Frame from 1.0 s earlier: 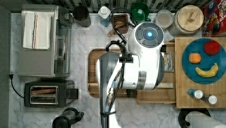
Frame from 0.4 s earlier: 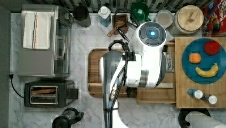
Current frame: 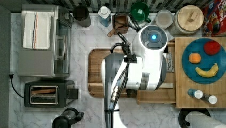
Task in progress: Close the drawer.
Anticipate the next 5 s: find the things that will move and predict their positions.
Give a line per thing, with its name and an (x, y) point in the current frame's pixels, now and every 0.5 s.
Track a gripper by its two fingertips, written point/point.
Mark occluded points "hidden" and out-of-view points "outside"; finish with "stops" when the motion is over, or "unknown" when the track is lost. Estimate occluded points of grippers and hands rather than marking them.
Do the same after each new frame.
wooden drawer with black handle: (156, 73) (156, 73) (156, 73) (156, 73) (156, 73) (156, 73) (158, 73) (163, 73) (174, 73) (190, 73) (194, 73)
bag of chips: (158, 63) (158, 63) (158, 63) (158, 63) (158, 63) (158, 63) (160, 63) (165, 63) (176, 63) hidden hidden
small pale wooden block: (163, 85) (163, 85) (163, 85) (163, 85) (163, 85) (163, 85) (165, 85) (170, 85) (182, 85) hidden hidden
gripper: (137, 62)/(129, 56) (130, 67)/(115, 61) (115, 63)/(108, 62) (112, 62)/(109, 62) (116, 69)/(114, 69) (122, 70)/(119, 70) (128, 70)/(125, 70) (134, 70)/(131, 70) (146, 68)/(143, 69) (162, 65)/(159, 66) (165, 66)/(162, 66)

